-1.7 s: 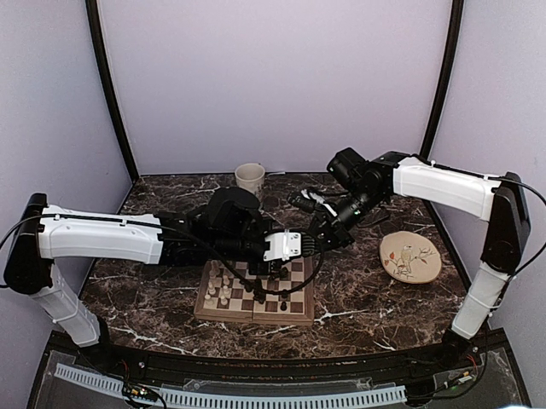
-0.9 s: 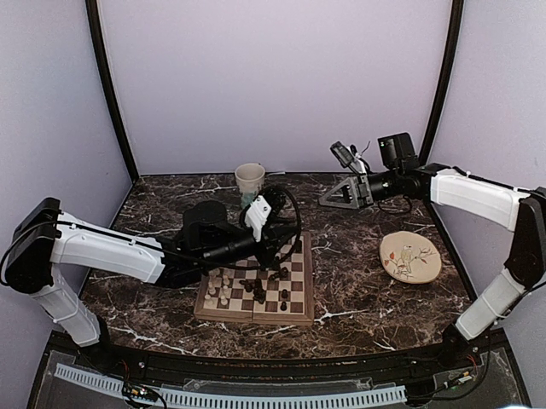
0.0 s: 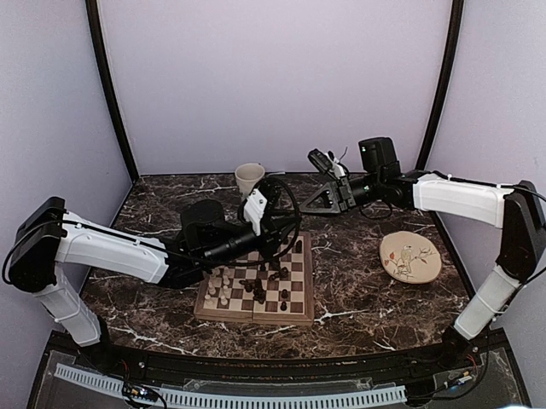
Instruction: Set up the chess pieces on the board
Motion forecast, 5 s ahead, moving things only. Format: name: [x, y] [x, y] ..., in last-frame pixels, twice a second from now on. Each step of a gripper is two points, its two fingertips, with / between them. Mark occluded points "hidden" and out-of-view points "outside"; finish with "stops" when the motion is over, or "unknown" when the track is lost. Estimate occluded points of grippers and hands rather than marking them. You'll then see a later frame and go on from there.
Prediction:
small dark chess piece: [299, 212] [299, 212] [299, 212] [299, 212] [299, 203] [302, 214] [299, 233] stops
robot's left gripper: [295, 214]/[299, 219] [295, 213]/[299, 218] [293, 212]/[298, 216] [293, 211]/[298, 216] [273, 207]/[289, 223] [230, 183]/[248, 192] [220, 189]/[238, 196] [221, 190]/[239, 197] stops
robot's right gripper: [300, 209]/[299, 211] [299, 208]/[298, 210] [298, 209]/[298, 211] [297, 212]/[297, 212] [299, 199]/[299, 198] [308, 212]/[310, 210] [297, 236]/[298, 233] [298, 238]/[299, 235] [296, 238]/[298, 235] [296, 237]/[299, 233] [294, 235]/[298, 229]

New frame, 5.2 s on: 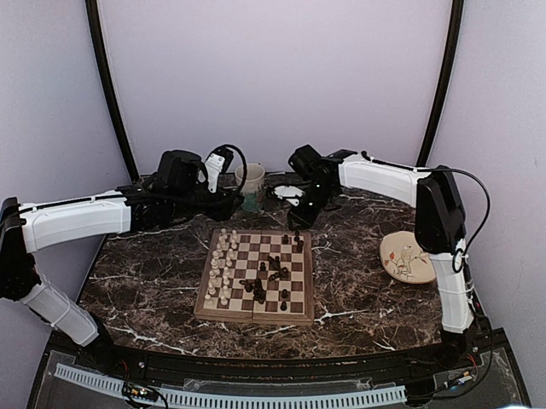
robot's left gripper: [225, 191]/[242, 199] [226, 191]/[243, 198] [226, 191]/[243, 199] [228, 194]/[244, 201] [229, 196]/[245, 203] [236, 200]/[250, 207] [252, 240]/[263, 249] [256, 252]/[266, 262] [205, 215]/[225, 223] [197, 219]/[217, 227] [202, 222]/[221, 228]
robot's right gripper: [291, 229]/[295, 222] [311, 237]/[312, 236] [306, 251]/[306, 251] [304, 251]/[304, 251] [303, 251]/[303, 251] [326, 236]/[326, 236] [340, 237]/[342, 233] [339, 238]/[341, 232] [286, 253]/[290, 244] [277, 275]/[281, 263] [285, 278]/[289, 267]

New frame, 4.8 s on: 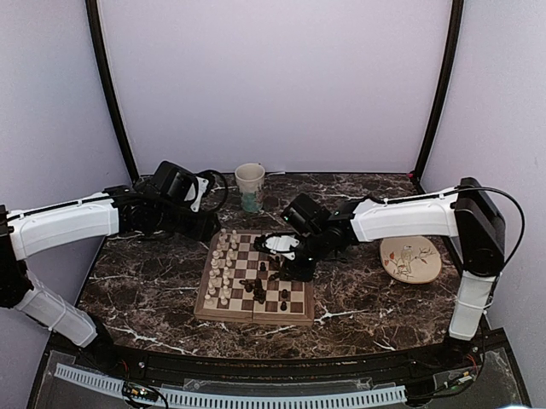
large dark chess piece: [279, 273] [279, 274] [277, 273] [273, 270] [273, 264] [275, 257] [277, 257] [274, 259] [272, 259] [271, 258] [280, 253]
robot's left gripper: [200, 220]/[219, 227] [204, 222]/[223, 228] [206, 224]/[224, 231] [207, 227]/[225, 234] [208, 228]/[226, 234] [225, 235]/[240, 242] [243, 248]/[256, 249] [251, 250]/[262, 250] [257, 260]/[265, 259] [264, 263]/[269, 262] [267, 263]/[270, 262]
robot's right gripper: [282, 278]/[286, 267] [285, 282]/[289, 271] [280, 279]/[284, 269] [274, 277]/[278, 266] [276, 276]/[278, 271] [281, 265]/[283, 261] stops

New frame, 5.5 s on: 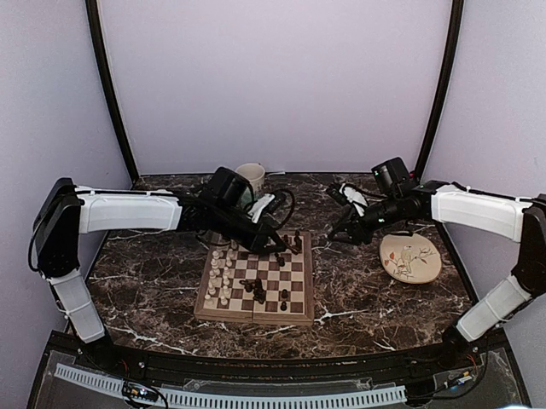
large dark chess piece: [289, 247] [295, 260] [301, 272] [297, 276] [296, 279] stops
robot's left gripper: [281, 248]/[284, 249] [295, 254]/[297, 258] [297, 266]/[299, 271] [289, 268]/[291, 273] [290, 272]/[291, 277] [290, 272]/[292, 282] [297, 271]/[302, 284] [301, 272]/[304, 282] [299, 274]/[302, 283] [299, 278]/[301, 284] [296, 275]/[300, 288]
robot's right gripper: [330, 237]/[334, 229] [349, 223]/[355, 215] [349, 225]/[355, 217] [349, 226]/[355, 218] [349, 226]/[355, 218] [349, 226]/[355, 218] stops

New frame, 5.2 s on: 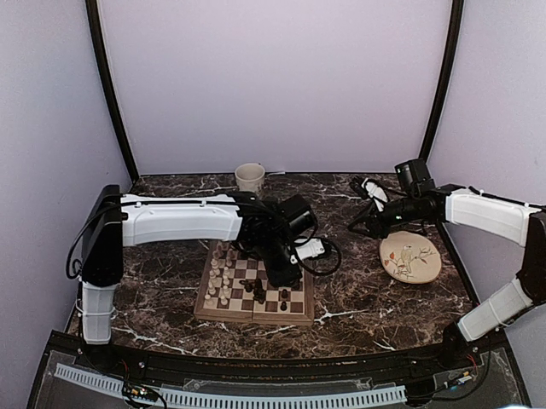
tall slender dark chess piece: [256, 251] [256, 251] [256, 251] [256, 251] [256, 251] [258, 221] [277, 211] [294, 219] [294, 218] [291, 218] [291, 226]
robot's left gripper: [288, 270]/[293, 285] [232, 217]/[244, 229] [207, 200]/[222, 208] [203, 195]/[218, 202] [202, 193]/[217, 199] [204, 192]/[219, 197] [239, 200]/[247, 197] [280, 220]/[288, 218] [287, 217]/[291, 215] [287, 214]/[289, 214] [294, 229]/[296, 231]
robot's right gripper: [349, 228]/[355, 219] [321, 207]/[325, 199] [272, 234]/[274, 225] [262, 255]/[263, 245] [265, 258]/[265, 253] [262, 244]/[263, 241] [299, 216]/[299, 212] [306, 229]/[307, 226] [306, 228]/[307, 224] [316, 237]/[316, 233] [344, 227]/[345, 224]

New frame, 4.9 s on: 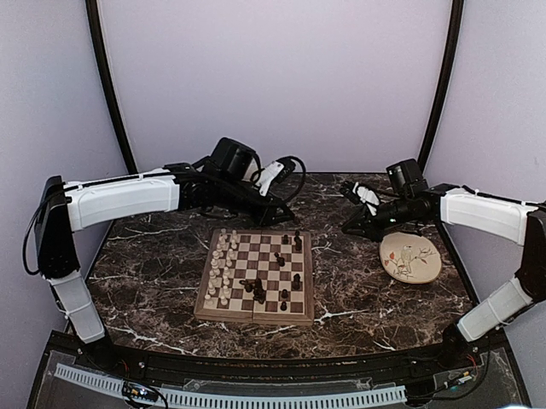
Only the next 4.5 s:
tall slender dark chess piece: [289, 217] [296, 250] [298, 259] [298, 260] [299, 262] [299, 262] [299, 262] [299, 262] hidden hidden
robot's left gripper: [289, 215]/[292, 218] [297, 262]/[299, 265] [293, 255]/[296, 259] [297, 256]/[299, 260] [296, 258]/[300, 265] [295, 253]/[300, 263] [291, 248]/[296, 258] [296, 270]/[301, 281] [299, 275]/[302, 283] [297, 275]/[300, 281]

